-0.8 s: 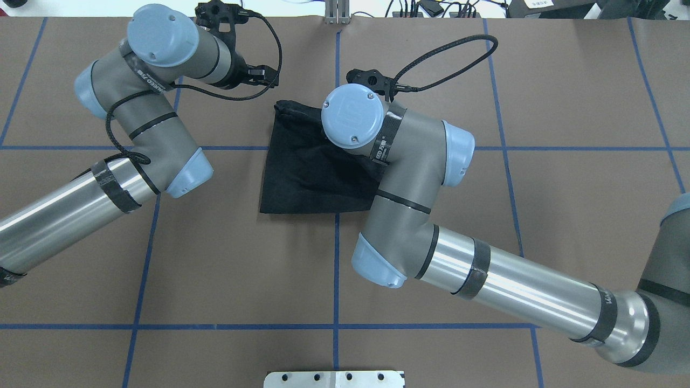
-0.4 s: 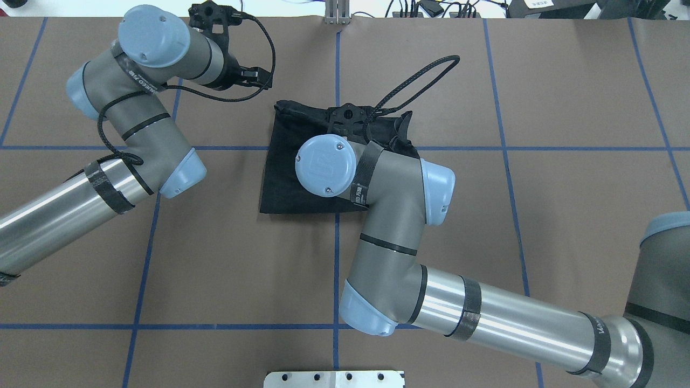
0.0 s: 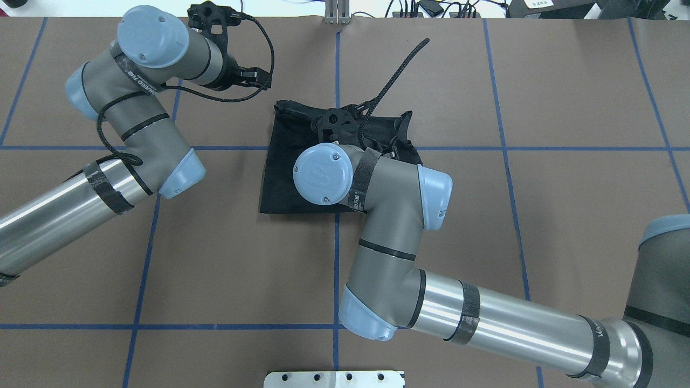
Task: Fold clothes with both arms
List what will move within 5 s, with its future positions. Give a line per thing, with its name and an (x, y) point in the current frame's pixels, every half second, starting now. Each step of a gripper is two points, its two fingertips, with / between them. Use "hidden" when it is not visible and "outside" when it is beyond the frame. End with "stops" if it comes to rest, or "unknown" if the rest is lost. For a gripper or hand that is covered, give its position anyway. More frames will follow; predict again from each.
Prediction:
robot's left gripper: (228, 82)/(266, 86) (228, 82)/(265, 86) (228, 82)/(266, 86) (228, 82)/(266, 85) (223, 85)/(261, 89) (218, 88)/(256, 92) (153, 75)/(194, 88) (26, 86)/(69, 93) outside outside outside
robot's right gripper: (353, 169)/(386, 158) (356, 170)/(382, 158) (381, 139)/(382, 139) (398, 111)/(399, 111) (366, 100)/(385, 95) (367, 75)/(406, 70) (440, 67)/(483, 61) (575, 90)/(617, 84) outside outside outside

